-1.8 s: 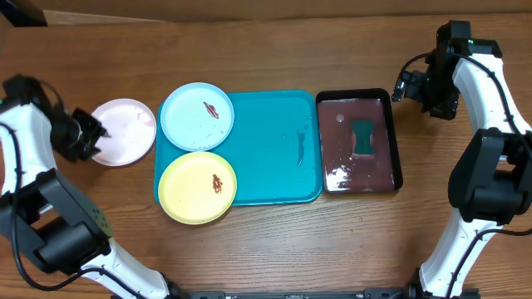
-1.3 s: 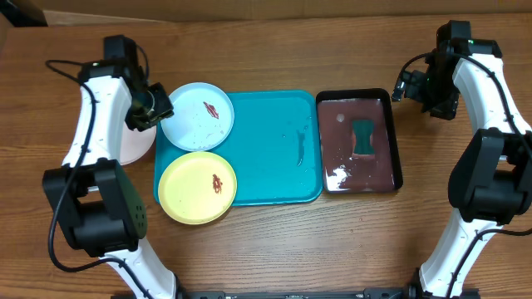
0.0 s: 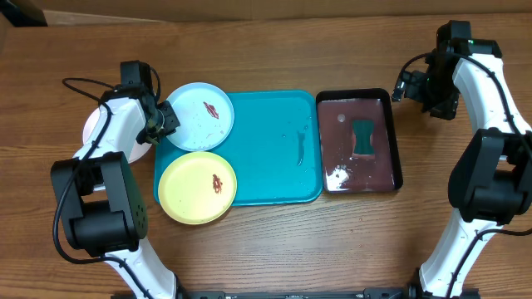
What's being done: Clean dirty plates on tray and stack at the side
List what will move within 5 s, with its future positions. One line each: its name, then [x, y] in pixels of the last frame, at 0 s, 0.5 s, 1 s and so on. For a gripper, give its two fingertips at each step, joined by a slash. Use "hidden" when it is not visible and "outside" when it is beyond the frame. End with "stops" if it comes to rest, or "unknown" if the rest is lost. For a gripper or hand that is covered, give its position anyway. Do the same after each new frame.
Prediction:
light blue plate: [197, 116] [197, 116] [198, 116] [202, 116] [232, 118] [256, 124] [264, 128] [263, 129] [268, 132] stops
robot's left gripper: [162, 132]/[169, 129] [163, 132]/[167, 130] [164, 134]/[167, 132] [167, 133]/[167, 133] [200, 129]/[200, 129] [237, 136]/[237, 136] [226, 133]/[226, 133] [226, 136]/[226, 136] [233, 138]/[233, 138] stops
robot's right gripper: [393, 102]/[430, 114] [393, 102]/[430, 114] [393, 102]/[430, 114] [393, 102]/[430, 114] [393, 102]/[430, 114] [393, 102]/[430, 114] [393, 102]/[430, 114] [393, 102]/[430, 114] [393, 102]/[430, 114] [384, 118]/[408, 130] [354, 139]/[379, 141]

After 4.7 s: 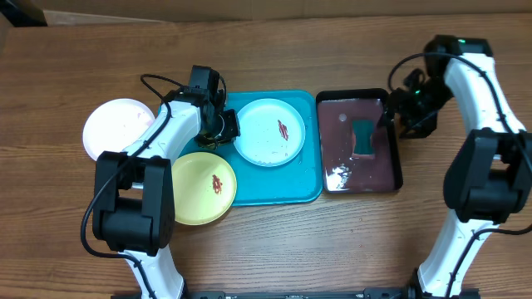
robot's right gripper: [376, 130]/[397, 138] [349, 146]/[374, 146] [351, 142]/[371, 142] [355, 142]/[372, 142] [355, 142]/[372, 142] [356, 139]/[373, 138] [362, 141]/[364, 141] [366, 130]/[367, 130] [366, 131]/[367, 131] [364, 137]/[365, 137] [365, 136]/[365, 136]

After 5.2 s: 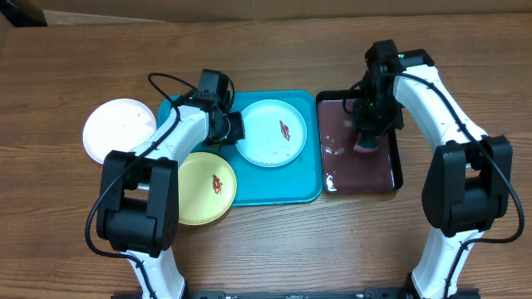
green sponge: [367, 135] [364, 123] [361, 112] [329, 119] [298, 127] [284, 131] [283, 131] [285, 131] [287, 130] [303, 127] [327, 123]
robot's right gripper: [365, 135]/[365, 135] [357, 141]/[358, 141] [356, 111]/[357, 111] [287, 107]/[288, 107] [291, 124]/[292, 124] [296, 128]/[296, 128] [294, 128]/[299, 125] [296, 128]/[297, 128] [294, 130]/[295, 130] [277, 142]/[278, 142] [271, 124]/[271, 124]

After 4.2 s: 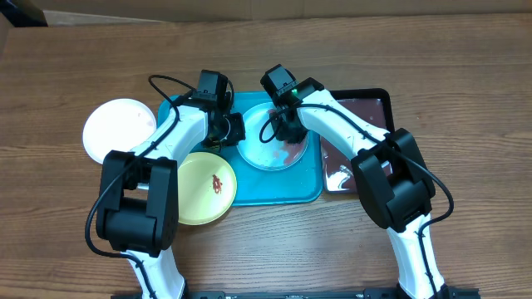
light blue plate: [272, 136] [272, 136] [272, 136] [273, 136] [273, 136] [273, 136] [275, 136] [278, 102] [316, 98] [349, 106] [369, 104]
green sponge: [288, 130] [313, 126] [337, 122] [361, 118] [358, 130] [357, 129] [357, 129] [357, 129] [357, 129] [357, 129] hidden
robot's left gripper: [238, 139]/[238, 139] [236, 139]/[236, 139] [237, 139]/[238, 139] [238, 139]/[238, 139] [234, 140]/[242, 138] [233, 140]/[242, 138] [241, 141]/[241, 141] [240, 102]/[240, 102] [278, 93]/[278, 93] [322, 93]/[322, 93] [348, 92]/[348, 92]
robot's right gripper: [291, 133]/[292, 133] [266, 149]/[266, 149] [297, 113]/[297, 113] [359, 120]/[359, 120] [353, 130]/[370, 128] [376, 101]/[395, 104] [421, 84]/[458, 101] stops

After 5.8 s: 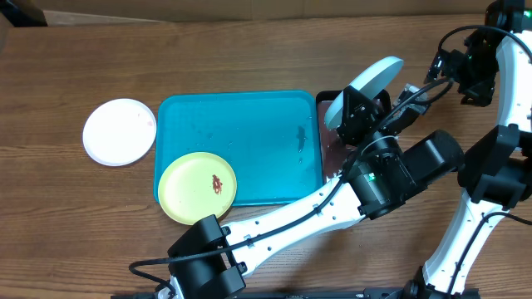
light blue plate: [364, 93] [362, 87] [356, 90] [344, 109] [224, 100] [167, 109] [133, 125] [119, 131] stops
robot's left gripper: [347, 88]/[347, 88] [342, 85]/[342, 85] [328, 78]/[328, 78] [310, 104]/[311, 104] [187, 107]/[187, 107] [78, 141]/[79, 141] [84, 151]/[84, 151] [105, 164]/[120, 141] [155, 183]/[177, 171] [155, 214]/[169, 204] [155, 213]/[163, 207]

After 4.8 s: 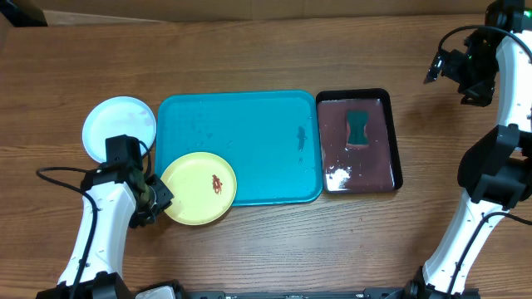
yellow plate: [197, 188] [196, 189] [199, 186] [222, 147] [246, 145] [246, 146] [246, 146] [246, 146] [248, 146] [250, 150] [250, 151]
robot's left gripper: [152, 214]/[162, 205] [157, 212]/[162, 208] [168, 210]/[168, 210] [198, 169]/[198, 169] [216, 167]/[216, 167] [212, 158]/[224, 150] [213, 167]/[220, 163] [215, 163]/[218, 161] [214, 165]/[218, 163] stops

